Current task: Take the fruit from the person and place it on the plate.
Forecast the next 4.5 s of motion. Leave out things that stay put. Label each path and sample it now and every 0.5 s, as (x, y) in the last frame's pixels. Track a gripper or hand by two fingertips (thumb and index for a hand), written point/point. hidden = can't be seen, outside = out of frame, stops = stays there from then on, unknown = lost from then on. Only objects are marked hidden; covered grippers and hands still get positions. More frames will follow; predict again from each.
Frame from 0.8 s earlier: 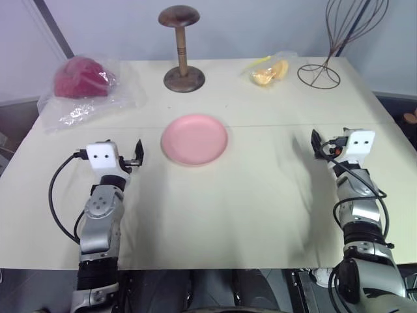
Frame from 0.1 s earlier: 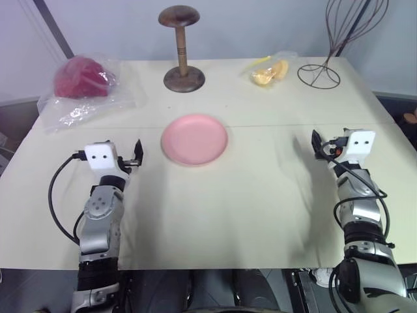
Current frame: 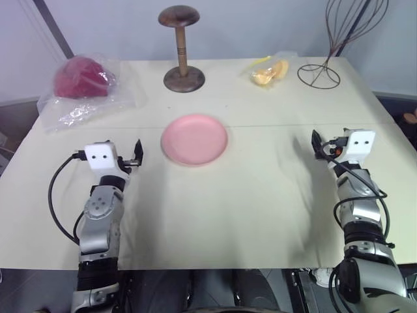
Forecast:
yellow and red fruit: hidden hidden (408, 90) (330, 81) (289, 77) (291, 78) (296, 82) (281, 93) (224, 121) (211, 133)
left gripper: (108, 139)/(139, 138) (108, 139)/(139, 138) (107, 139)/(138, 138) (109, 135)/(140, 136) (146, 128)/(170, 143) (171, 125)/(192, 148) (169, 126)/(191, 149) (162, 131)/(185, 151) (120, 135)/(149, 146) (106, 135)/(136, 143)
right gripper: (313, 129)/(344, 127) (313, 129)/(344, 127) (314, 127)/(345, 126) (314, 126)/(345, 125) (314, 124)/(345, 121) (297, 104)/(326, 94) (279, 87)/(310, 74) (264, 96)/(294, 84) (211, 125)/(233, 112) (198, 130)/(217, 115)
human hand: outside outside (414, 78)/(384, 87) (333, 67)/(308, 79) (291, 61)/(270, 75) (293, 62)/(274, 76) (299, 68)/(274, 82) (302, 63)/(280, 80) outside outside

